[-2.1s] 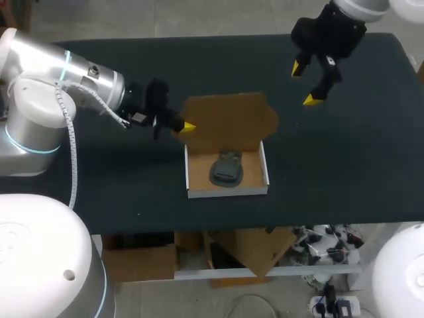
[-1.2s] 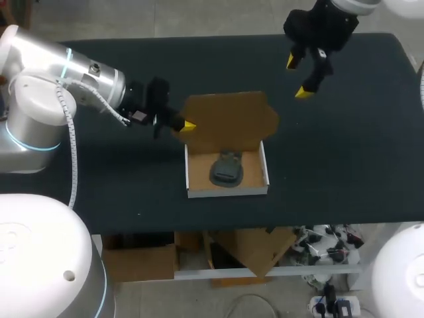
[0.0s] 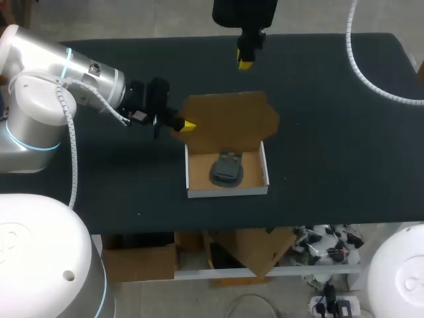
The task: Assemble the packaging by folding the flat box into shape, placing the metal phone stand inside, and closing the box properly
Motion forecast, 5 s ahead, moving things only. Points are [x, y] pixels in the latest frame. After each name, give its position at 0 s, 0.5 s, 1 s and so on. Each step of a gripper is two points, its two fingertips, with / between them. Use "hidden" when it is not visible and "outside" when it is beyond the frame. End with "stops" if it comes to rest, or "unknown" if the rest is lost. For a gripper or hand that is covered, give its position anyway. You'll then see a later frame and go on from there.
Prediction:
right gripper: [244, 69]/[238, 62] [235, 77]/[229, 69] [231, 89]/[224, 79] [229, 96]/[222, 86] [229, 102]/[221, 90] [228, 106]/[221, 94] [228, 110]/[220, 97] [227, 113]/[219, 99] [226, 115]/[219, 102] [226, 117]/[219, 104] [225, 119]/[219, 106]

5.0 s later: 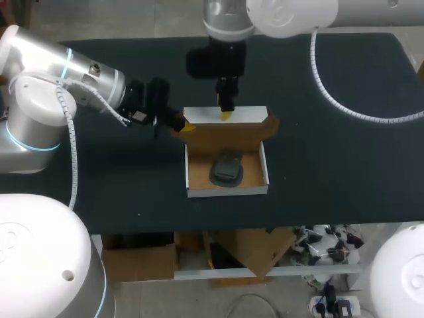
white cardboard box: [226, 149] [226, 148] [226, 148] [226, 148] [226, 148] [226, 148] [226, 148] [226, 147] [225, 147] [225, 156] [225, 161]
left gripper: [196, 127]/[194, 127] [196, 127]/[194, 127] [196, 127]/[194, 127] [196, 127]/[194, 127] [196, 127]/[194, 127] [196, 126]/[194, 127] [196, 126]/[194, 127] [196, 125]/[194, 127] [195, 125]/[193, 125] [194, 132]/[192, 130] [194, 138]/[193, 134]
right gripper: [225, 119]/[219, 106] [225, 118]/[221, 108] [225, 117]/[222, 110] [224, 118]/[221, 109] [226, 116]/[219, 99] [229, 106]/[221, 82] [231, 100]/[226, 74] [233, 98]/[229, 73] [232, 92]/[237, 74] [234, 97]/[251, 83] [236, 103]/[260, 95]

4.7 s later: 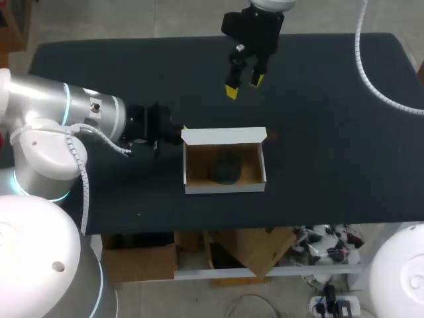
left gripper: [193, 135]/[192, 132] [194, 139]/[193, 136] [195, 143]/[194, 140] [195, 146]/[195, 143] [195, 148]/[195, 145] [196, 150]/[196, 148] [197, 153]/[197, 151] [196, 156]/[196, 154] stops
right gripper: [235, 99]/[256, 87] [237, 106]/[263, 100] [239, 112]/[269, 112] [241, 117]/[274, 121] [243, 122]/[278, 129] [247, 129]/[281, 137] [249, 136]/[279, 143] [251, 143]/[273, 147] [253, 149]/[271, 152] [256, 153]/[272, 156] [257, 155]/[273, 158]

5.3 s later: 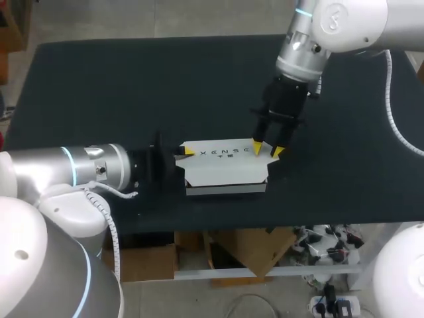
left gripper: [195, 162]/[195, 153] [191, 164]/[191, 153] [182, 168]/[179, 156] [167, 165]/[162, 143] [155, 154]/[147, 120] [165, 149]/[154, 116] [175, 138]/[158, 115] [182, 124]/[155, 119] [188, 122]/[159, 126] [194, 123]/[164, 133] [197, 127]/[170, 141]

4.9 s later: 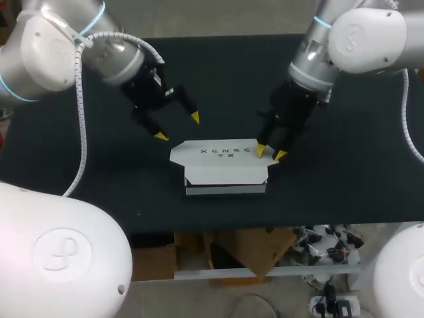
left gripper: [199, 123]/[168, 140] [195, 135]/[173, 145] [195, 140]/[176, 149] [195, 145]/[177, 153] [195, 149]/[177, 157] [194, 153]/[177, 160] [194, 157]/[177, 163] [195, 159]/[178, 166] [196, 161]/[179, 168] [196, 163]/[179, 170] [196, 166]/[179, 172]
right gripper: [259, 158]/[275, 160] [259, 158]/[274, 161] [258, 158]/[273, 162] [258, 159]/[273, 162] [258, 160]/[273, 163] [258, 161]/[273, 164] [258, 161]/[272, 165] [260, 164]/[274, 168] [259, 166]/[273, 170] stops

